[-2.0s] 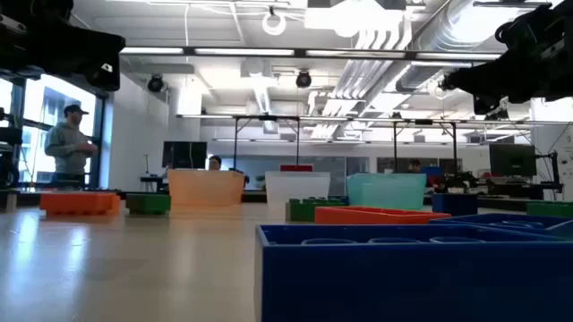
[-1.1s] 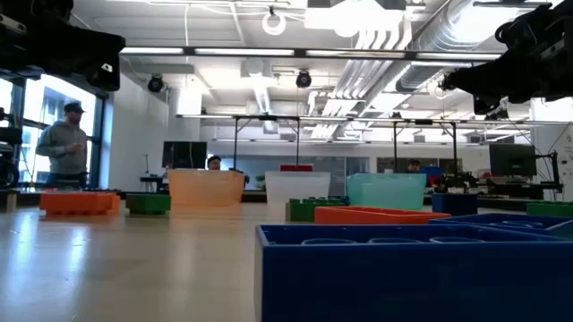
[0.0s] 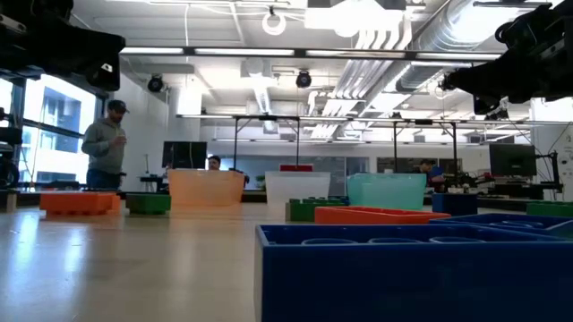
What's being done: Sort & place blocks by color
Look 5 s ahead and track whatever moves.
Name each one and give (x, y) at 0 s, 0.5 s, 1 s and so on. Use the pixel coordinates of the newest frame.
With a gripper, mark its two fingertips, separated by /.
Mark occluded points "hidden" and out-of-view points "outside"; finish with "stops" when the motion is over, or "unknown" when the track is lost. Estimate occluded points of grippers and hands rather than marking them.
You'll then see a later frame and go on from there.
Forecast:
robot's right gripper: (448, 81)/(448, 81) (448, 81)/(448, 81) (448, 81)/(448, 81) (448, 81)/(448, 81) (448, 81)/(448, 81) (448, 81)/(448, 81) (448, 81)/(448, 81) (448, 80)/(448, 80) (448, 79)/(448, 79) (447, 63)/(447, 63) (446, 26)/(442, 37)

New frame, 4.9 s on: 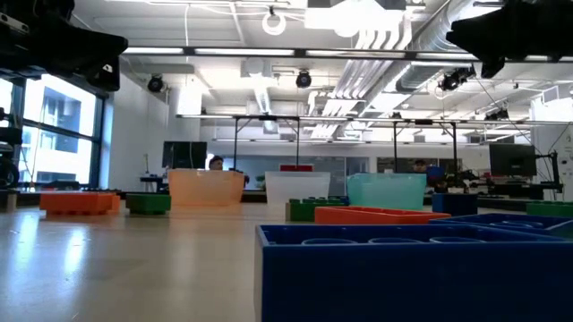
blue block: (455, 205) (455, 205) (455, 205) (455, 205) (455, 205) (455, 205) (455, 205) (456, 205) (462, 206) (409, 162) (374, 135)
robot's right gripper: (449, 28)/(444, 37) (434, 59)/(435, 65) (444, 95)/(439, 99) (456, 146)/(444, 145) (458, 187)/(442, 182) (457, 204)/(441, 198) (451, 204)/(439, 199) (457, 213)/(446, 210) (456, 215)/(452, 214) (401, 170)/(400, 169) (357, 132)/(358, 131)

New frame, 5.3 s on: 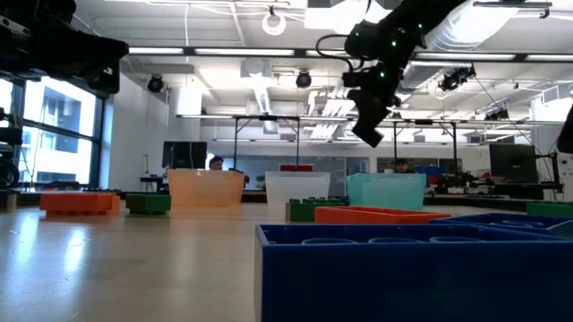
blue block: (367, 134) (375, 156) (383, 170) (381, 196) stops
robot's left gripper: (128, 51)/(128, 51) (128, 51)/(128, 51) (129, 51)/(129, 51) (129, 51)/(128, 51) (139, 49)/(128, 42) outside (173, 36)/(158, 38) (180, 88)/(160, 93) (164, 145)/(136, 150) (163, 175)/(133, 181) (171, 184)/(140, 190)
robot's right gripper: (360, 137)/(362, 136) (369, 160)/(372, 160) (375, 173)/(380, 173) (376, 171)/(382, 170) (351, 118)/(357, 119) (330, 59)/(336, 62) (327, 48)/(333, 52) (324, 45)/(330, 50) stops

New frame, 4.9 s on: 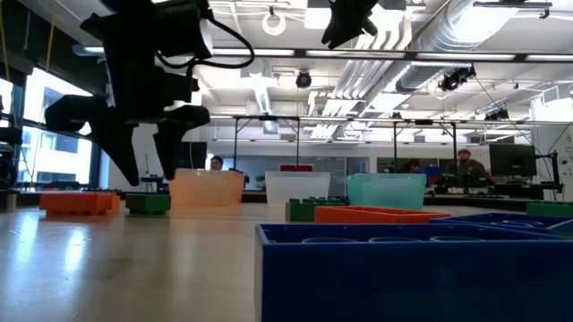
green block: (148, 204) (148, 204) (141, 204) (165, 179) (196, 148) (207, 143) (204, 155) (201, 168) (204, 178) (209, 188) (212, 194)
robot's left gripper: (173, 180)/(142, 187) (167, 198)/(135, 205) (156, 210)/(132, 215) (180, 192)/(167, 195) (206, 144)/(200, 148) (210, 143)/(209, 147) (210, 154)/(210, 158) (208, 154)/(208, 158) (207, 152)/(207, 159) (207, 148)/(207, 156) (216, 120)/(217, 127)
robot's right gripper: (323, 44)/(329, 48) (324, 45)/(330, 49) (325, 46)/(330, 50) (324, 43)/(329, 48) (318, 29)/(322, 35) (314, 13)/(318, 22) (314, 11)/(318, 19) (314, 11)/(317, 18) (313, 8)/(318, 17) outside outside

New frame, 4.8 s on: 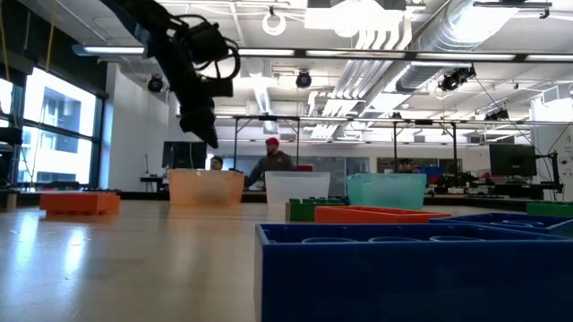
orange block: (76, 204) (76, 204) (76, 204) (76, 204) (76, 204) (76, 204) (76, 204) (76, 204) (78, 204) (81, 204) (138, 157)
robot's left gripper: (215, 132)/(216, 140) (204, 109)/(201, 114) (172, 111)/(157, 110) (148, 116)/(130, 113) (134, 137)/(112, 134) (102, 168)/(77, 167) (96, 180)/(69, 179) (87, 208)/(59, 213) (86, 212)/(70, 215) (93, 209)/(79, 212) (146, 164)/(136, 165)
robot's right gripper: outside outside outside/(311, 1) (304, 12)/(310, 21) (309, 24)/(315, 31) (310, 24)/(316, 31) (310, 23)/(316, 31) (310, 23)/(316, 31) (309, 23)/(316, 31) (310, 17)/(315, 27) (309, 14)/(314, 24)

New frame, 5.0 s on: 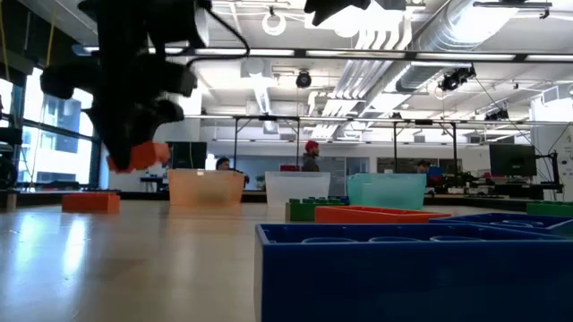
orange block: (138, 157) (191, 94) (244, 32) (252, 9) (251, 1) hidden hidden hidden hidden (278, 1) (293, 36)
robot's left gripper: (146, 164)/(136, 165) (227, 89)/(222, 87) (265, 36)/(260, 33) (260, 14)/(257, 10) outside outside outside outside outside (244, 47)/(242, 43) (222, 85)/(216, 86)
robot's right gripper: (309, 14)/(314, 24) (300, 6)/(302, 16) (300, 6)/(300, 13) outside/(292, 9) outside outside outside outside outside outside (287, 28)/(290, 31)

